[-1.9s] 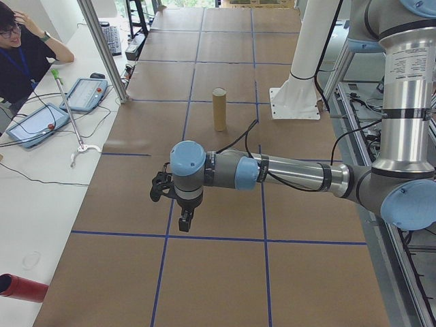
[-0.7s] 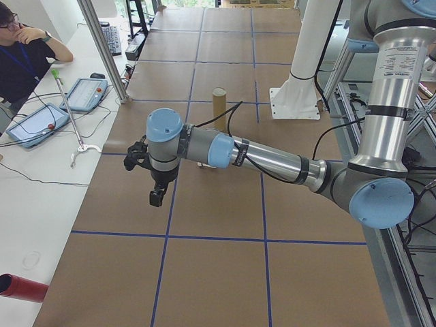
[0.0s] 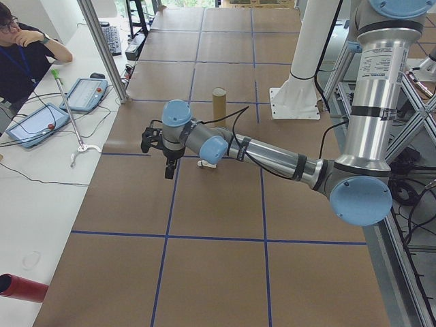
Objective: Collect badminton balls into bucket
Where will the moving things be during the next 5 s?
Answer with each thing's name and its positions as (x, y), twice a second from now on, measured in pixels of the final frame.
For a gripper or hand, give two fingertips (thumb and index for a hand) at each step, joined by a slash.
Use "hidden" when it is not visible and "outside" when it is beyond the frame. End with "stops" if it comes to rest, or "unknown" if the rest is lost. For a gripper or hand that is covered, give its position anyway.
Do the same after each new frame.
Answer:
white shuttlecock: (208, 162) (208, 162) (208, 162) (208, 162) (208, 162) (208, 162) (208, 162) (207, 162) (207, 160) (208, 156) (209, 142)
black robot gripper: (168, 179)/(170, 176) (186, 170)/(189, 167) (204, 161)/(207, 158) (215, 156)/(217, 153) (216, 159)/(215, 154) (216, 160)/(212, 155) (214, 159)/(210, 155) (212, 158)/(209, 155) (212, 156)/(209, 154) (212, 152)/(210, 151) (211, 138)/(208, 136)

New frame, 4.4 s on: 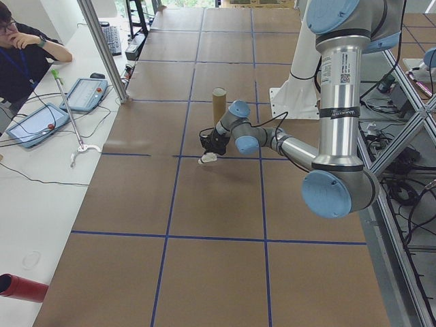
white shuttlecock: (208, 158) (209, 144) (209, 130) (210, 116) (214, 102) (217, 89) (220, 80) (220, 84) (221, 87) (220, 90) (219, 91)
black robot gripper: (213, 154)/(210, 153) (211, 140)/(209, 138) (210, 125)/(207, 124) (209, 111)/(207, 109) (212, 98)/(210, 97) (215, 85)/(213, 84) (218, 77)/(216, 76) (219, 80)/(217, 78) (220, 82)/(218, 81) (220, 84)/(219, 80) (213, 90)/(213, 85)
human hand with wristwatch on the right: (13, 35)/(6, 35) (13, 35)/(6, 35) (13, 35)/(6, 35) (13, 35)/(5, 35) (12, 34)/(4, 34) (11, 34)/(3, 33) (14, 38)/(7, 37) (26, 51)/(24, 53) (37, 65)/(42, 69) (39, 66)/(44, 70) (40, 67)/(46, 70)

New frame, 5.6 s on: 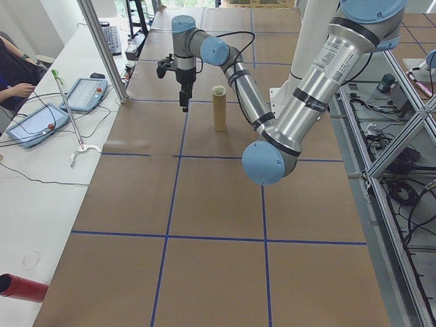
black robot gripper: (185, 112)/(185, 108) (184, 163)/(187, 159) (184, 214)/(188, 210) (186, 232)/(190, 228) (189, 236)/(193, 232) (191, 241)/(195, 236) stops
human hand with wristwatch on the right: (38, 65)/(45, 69) outside outside outside outside (37, 55)/(42, 58) (32, 46)/(33, 45) (27, 37)/(24, 31) (33, 52)/(31, 48) (40, 69)/(39, 68) (40, 72)/(39, 73)
human hand on the left: (31, 84)/(35, 87) (30, 85)/(35, 87) (30, 85)/(35, 87) (30, 86)/(35, 88) (30, 87)/(35, 89) (30, 87)/(34, 89) (32, 82)/(37, 83) (34, 77)/(39, 78) stops

